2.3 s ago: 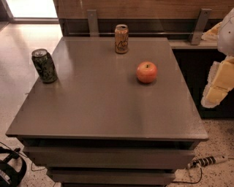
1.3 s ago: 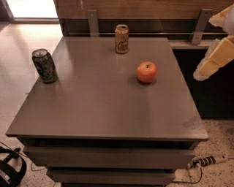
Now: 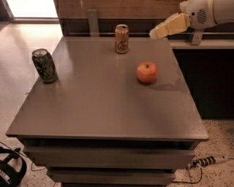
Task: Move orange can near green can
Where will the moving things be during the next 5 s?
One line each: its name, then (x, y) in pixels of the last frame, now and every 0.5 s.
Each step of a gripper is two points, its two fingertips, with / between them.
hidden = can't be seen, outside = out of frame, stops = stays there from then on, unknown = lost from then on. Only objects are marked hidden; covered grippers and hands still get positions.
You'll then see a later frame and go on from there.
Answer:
robot gripper: (152, 35)/(181, 6) (145, 34)/(173, 8) (137, 34)/(165, 11) (130, 36)/(155, 18) (121, 40)/(143, 25) (117, 42)/(135, 30) (114, 42)/(128, 31) (112, 39)/(122, 31) (113, 38)/(120, 32) stops

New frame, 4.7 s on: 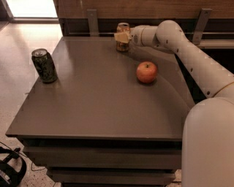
orange can: (123, 37) (122, 37) (125, 33) (123, 30) (116, 32) (106, 35) (100, 37) (95, 43) (85, 50) (76, 56) (70, 63)
robot gripper: (115, 37)/(118, 32) (114, 36)/(118, 32) (117, 33)/(120, 27) (115, 30)/(119, 23) (106, 32)/(111, 24) (96, 36)/(101, 27) (89, 38)/(94, 28) (84, 43)/(89, 34) (75, 51)/(79, 41) (66, 58)/(70, 47) (59, 65)/(64, 54)

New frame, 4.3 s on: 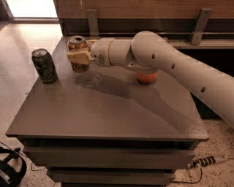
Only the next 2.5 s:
orange can: (78, 54) (72, 61) (66, 68) (61, 73) stops
robot gripper: (68, 56)/(72, 45) (62, 63)/(66, 52) (55, 70)/(60, 58) (50, 75)/(55, 63) stops

